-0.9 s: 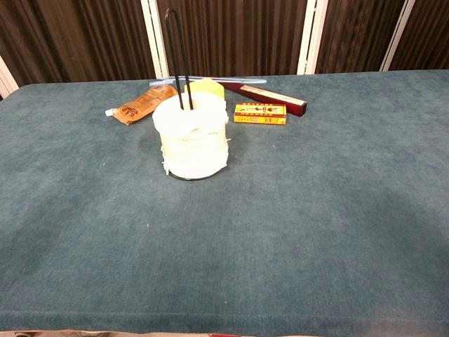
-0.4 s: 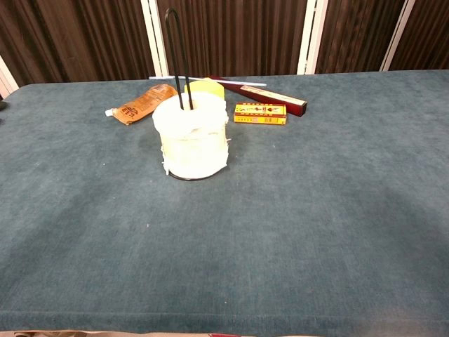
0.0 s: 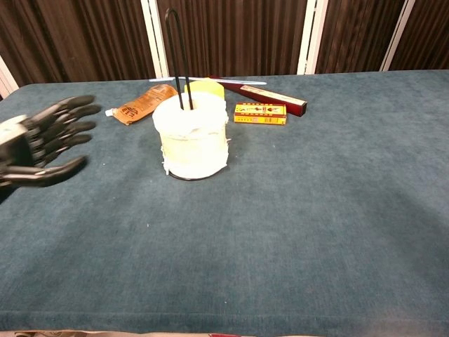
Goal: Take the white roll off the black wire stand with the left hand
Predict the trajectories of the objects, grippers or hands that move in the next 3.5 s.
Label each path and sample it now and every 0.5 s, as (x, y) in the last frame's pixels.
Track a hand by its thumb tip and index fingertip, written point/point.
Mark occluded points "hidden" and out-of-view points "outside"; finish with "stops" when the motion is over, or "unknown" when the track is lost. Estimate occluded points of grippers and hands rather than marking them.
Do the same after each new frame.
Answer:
white paper roll: (192, 135) (192, 135) (195, 134) (198, 111) (175, 31) (69, 2) (72, 135) (72, 157)
black wire stand: (187, 118) (187, 118) (190, 118) (199, 119) (214, 119) stops
left robot hand: (86, 159)/(95, 98) (165, 139)/(154, 93) (187, 130)/(174, 96) (192, 100)/(177, 75) (184, 15)/(156, 0) outside (58, 131)/(57, 89) (51, 143)/(50, 86)

